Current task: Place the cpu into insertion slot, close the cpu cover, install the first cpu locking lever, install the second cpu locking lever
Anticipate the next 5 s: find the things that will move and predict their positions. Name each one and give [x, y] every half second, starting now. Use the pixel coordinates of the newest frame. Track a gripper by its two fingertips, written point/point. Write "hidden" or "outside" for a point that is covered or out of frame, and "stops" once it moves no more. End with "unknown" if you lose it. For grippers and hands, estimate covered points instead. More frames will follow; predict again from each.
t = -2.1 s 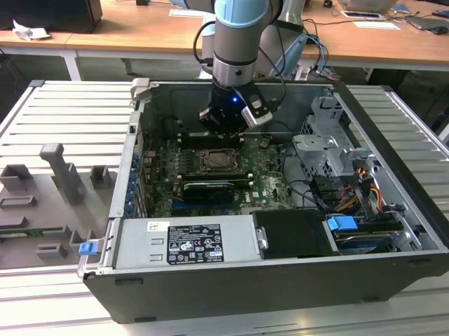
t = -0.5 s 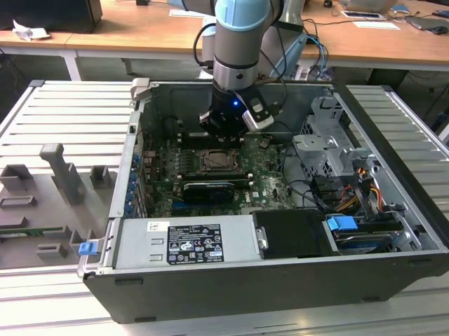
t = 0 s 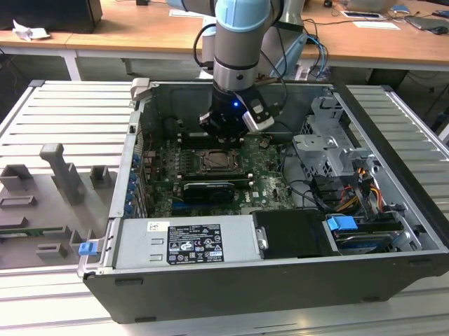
gripper: [227, 151]/[226, 151] [227, 150]/[227, 150] [227, 146]/[227, 146] [228, 147]/[227, 147] [229, 151]/[228, 151] [229, 153]/[229, 153] [229, 153]/[229, 153] [230, 159]/[230, 159] [231, 164]/[231, 164] [230, 167]/[229, 167] [213, 170]/[213, 170]

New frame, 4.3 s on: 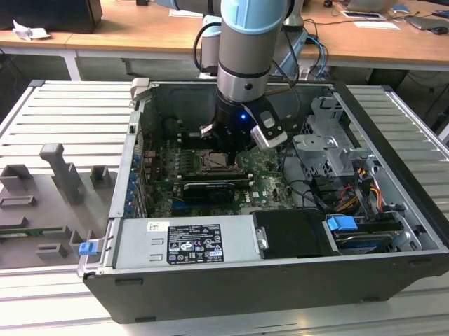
gripper: [231, 166]/[231, 166] [214, 169]/[214, 169] [212, 171]/[212, 171] [210, 171]/[210, 171] [207, 174]/[206, 174] [206, 174]/[206, 174] [205, 176]/[204, 176] [203, 177]/[202, 177] stops

